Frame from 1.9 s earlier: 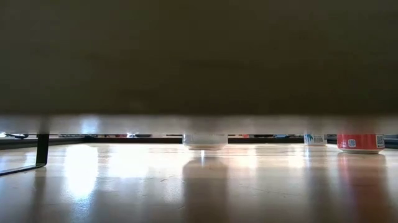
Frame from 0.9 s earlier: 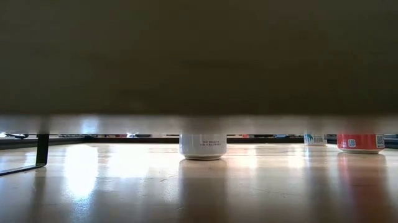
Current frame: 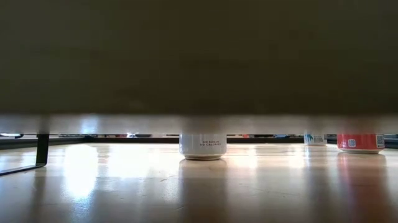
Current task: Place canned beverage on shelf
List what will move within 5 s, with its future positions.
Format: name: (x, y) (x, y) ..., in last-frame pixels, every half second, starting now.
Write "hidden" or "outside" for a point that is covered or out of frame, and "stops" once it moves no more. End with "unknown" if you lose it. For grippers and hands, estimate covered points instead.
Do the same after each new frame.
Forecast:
blue and white can: hidden hidden hidden hidden hidden hidden hidden hidden hidden (226, 121) (235, 120)

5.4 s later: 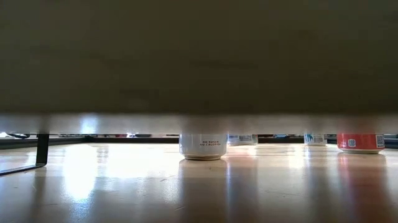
blue and white can: (243, 118) (238, 121) (234, 123) (233, 124) (233, 124) (231, 124) (230, 123) (224, 123) (222, 124) (222, 123) (228, 123)

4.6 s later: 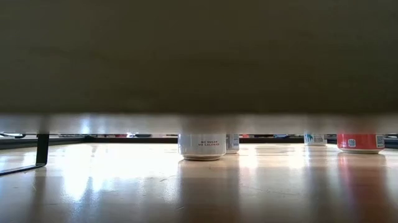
blue and white can: (221, 123) (229, 123) (230, 123) (226, 123) (220, 124) (216, 124) stops

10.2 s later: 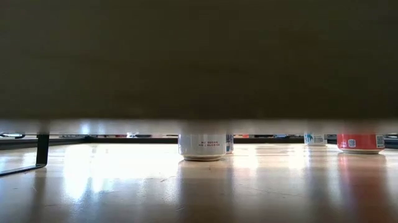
white can with teal print: (315, 128) (315, 128) (315, 128) (301, 123) hidden hidden hidden (296, 122) (287, 121) (270, 120) (263, 125)

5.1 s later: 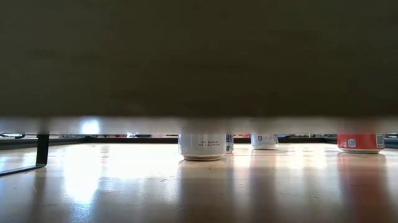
white can with teal print: (263, 127) (263, 127) (263, 127) (263, 127) (265, 127) (278, 123) hidden hidden hidden hidden hidden

